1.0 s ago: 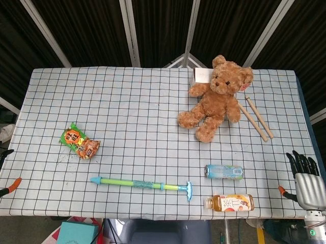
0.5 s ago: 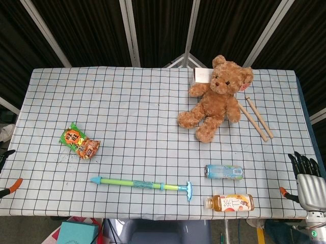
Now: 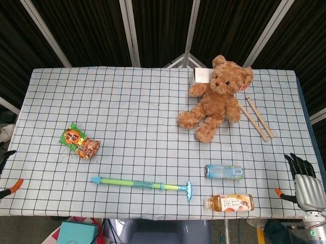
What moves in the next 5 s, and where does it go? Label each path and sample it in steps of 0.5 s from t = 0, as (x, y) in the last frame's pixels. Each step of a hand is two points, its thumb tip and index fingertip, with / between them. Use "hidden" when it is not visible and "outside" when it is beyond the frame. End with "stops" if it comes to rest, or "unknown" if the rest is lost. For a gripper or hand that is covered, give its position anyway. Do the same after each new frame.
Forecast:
left robot hand: (22, 179)/(16, 151) (21, 177)/(13, 149) (20, 175)/(13, 148) (20, 174)/(11, 147) (18, 173)/(9, 146) (18, 175)/(9, 147) (17, 175)/(7, 147) (18, 175)/(10, 148) (19, 175)/(10, 148) (19, 175)/(11, 148) (21, 175)/(13, 148)
right robot hand: (275, 189)/(285, 155) (253, 159)/(263, 135) (241, 137)/(250, 120) (232, 126)/(241, 113) (231, 119)/(238, 109) (232, 116)/(239, 110) (235, 110)/(241, 104) (235, 110)/(241, 103) (236, 109)/(241, 102) (236, 116)/(242, 110) (234, 111)/(239, 104)

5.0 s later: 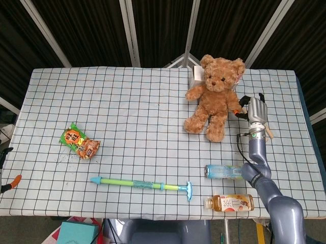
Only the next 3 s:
right robot hand: (234, 111)/(239, 104) (232, 110)/(238, 103) (233, 112)/(238, 105) (233, 118)/(241, 93) (242, 120)/(250, 94) (264, 144)/(273, 115) (287, 180)/(298, 149)

